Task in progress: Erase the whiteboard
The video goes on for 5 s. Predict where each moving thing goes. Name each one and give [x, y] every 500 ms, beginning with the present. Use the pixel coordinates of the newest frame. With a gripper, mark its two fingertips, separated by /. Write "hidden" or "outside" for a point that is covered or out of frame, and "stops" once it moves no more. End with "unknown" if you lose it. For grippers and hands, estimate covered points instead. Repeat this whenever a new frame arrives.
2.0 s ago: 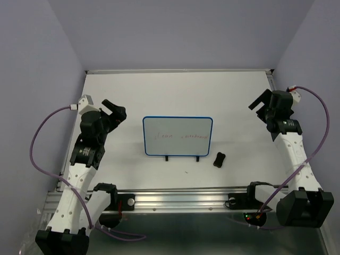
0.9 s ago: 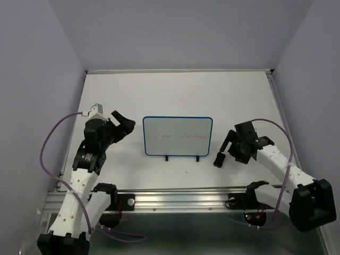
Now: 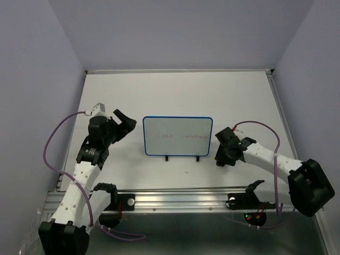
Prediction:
black eraser: [220, 159] [225, 142] [188, 149] [177, 145] [169, 139] [170, 140] [170, 140] [170, 139] [165, 137] [165, 137] [169, 135]
robot's left gripper: [122, 130]/[135, 121] [123, 131]/[135, 122] [124, 132]/[137, 123] [127, 130]/[139, 121] [130, 129]/[141, 122] [136, 125]/[147, 121] [142, 120]/[149, 119] [144, 122]/[147, 122] [143, 128]/[147, 128] [145, 129]/[147, 129] [146, 130]/[148, 130]
robot's right gripper: [217, 159]/[225, 162] [222, 142]/[229, 144] [186, 148]/[192, 143] [169, 142]/[175, 137] [165, 137]/[171, 133] [165, 138]/[172, 135] [165, 141]/[172, 137] [167, 140]/[173, 136] [163, 139]/[169, 135] [162, 143]/[168, 138] [168, 135]/[174, 131]

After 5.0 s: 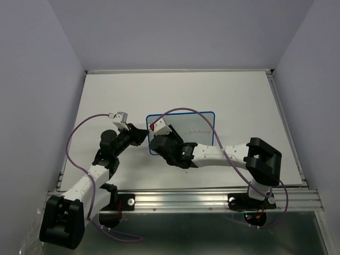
blue-framed whiteboard: [181, 132] [182, 132] [183, 130] [184, 129] [184, 129] [184, 129] [184, 129] [184, 129] [184, 128] stops
black eraser: [169, 135] [168, 136] [175, 126] [172, 129] [167, 134] [167, 134] [167, 135] [167, 136] [170, 136] [173, 134] [176, 133]
robot's right gripper: [168, 135]/[174, 131] [165, 139]/[171, 135] [175, 127]/[182, 124] [170, 136]/[176, 132] [166, 143]/[172, 139] [173, 131]/[179, 128] [165, 140]/[171, 136] [165, 143]/[171, 139] [182, 131]/[188, 128] [179, 131]/[186, 128] [173, 137]/[179, 133]

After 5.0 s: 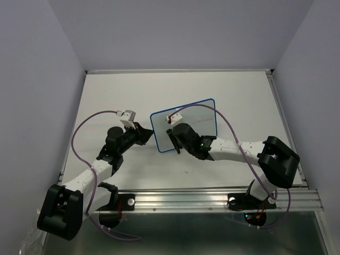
blue-framed whiteboard: [184, 126] [184, 123] [183, 122] [183, 122] [182, 121] [183, 122] [183, 122] [183, 122] [183, 122] [186, 121] [187, 119]
black eraser: [175, 133] [183, 125] [178, 128] [170, 129] [167, 126] [163, 124] [164, 130] [172, 123] [191, 116] [201, 113] [198, 113]
robot's left gripper: [152, 130]/[153, 130] [153, 131]/[153, 131] [155, 131]/[155, 131] [156, 131]/[156, 131] [150, 128]/[151, 128] [133, 126]/[133, 126] [132, 128]/[133, 128] [137, 127]/[143, 126] [150, 118]/[155, 118] [156, 116]/[158, 116] [156, 116]/[158, 116]
robot's right gripper: [173, 137]/[178, 134] [185, 127]/[191, 124] [180, 130]/[186, 127] [168, 139]/[173, 136] [167, 122]/[173, 119] [162, 129]/[168, 127] [164, 138]/[170, 134] [172, 127]/[179, 125] [190, 120]/[197, 119] [201, 118]/[208, 117] [192, 121]/[198, 119]

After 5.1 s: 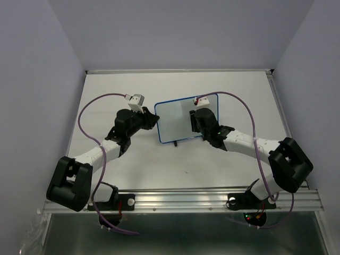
blue-framed whiteboard: [188, 119] [188, 118] [187, 116] [187, 116] [187, 115] [186, 115] [186, 115] [186, 114] stops
black eraser: [197, 114] [202, 111] [203, 110] [188, 114] [173, 118] [170, 120] [172, 124] [173, 121] [173, 119] [178, 114] [193, 106]
robot's right gripper: [193, 120]/[199, 119] [204, 115]/[211, 114] [197, 119]/[203, 117] [173, 138]/[178, 134] [170, 127]/[175, 123] [168, 123]/[174, 120] [170, 131]/[175, 128] [170, 126]/[176, 123] [167, 124]/[173, 122] [173, 119]/[179, 117] [187, 109]/[193, 108]

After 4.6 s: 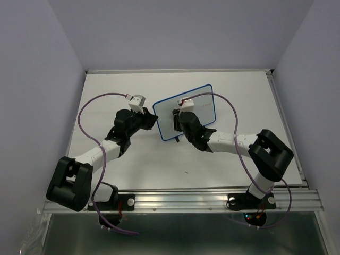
black eraser: [180, 112] [195, 105] [209, 100] [200, 107] [198, 108] [209, 103] [218, 102] [219, 101] [210, 100] [207, 99] [212, 95]
robot's right gripper: [175, 117]/[181, 116] [190, 107]/[197, 107] [204, 104]/[211, 104] [194, 110]/[199, 108] [194, 115]/[199, 112] [207, 106]/[213, 105] [213, 105]/[219, 104] [220, 100]/[226, 100] [200, 108]/[206, 106] [205, 100]/[211, 99] [210, 97]/[216, 97]

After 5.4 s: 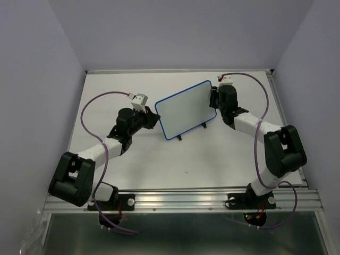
black eraser: [214, 94] [206, 96] [206, 95] [217, 92] [213, 94] [211, 102] [207, 107] [206, 101] [208, 99] [210, 103] [211, 96]
robot's right gripper: [211, 97]/[217, 97] [201, 98]/[207, 97] [203, 96]/[209, 95] [213, 93]/[219, 93] [209, 95]/[215, 94] [207, 103]/[212, 102] [203, 111]/[208, 109] [203, 100]/[208, 98] [204, 99]/[209, 97] [209, 110]/[214, 109] [208, 96]/[213, 94]

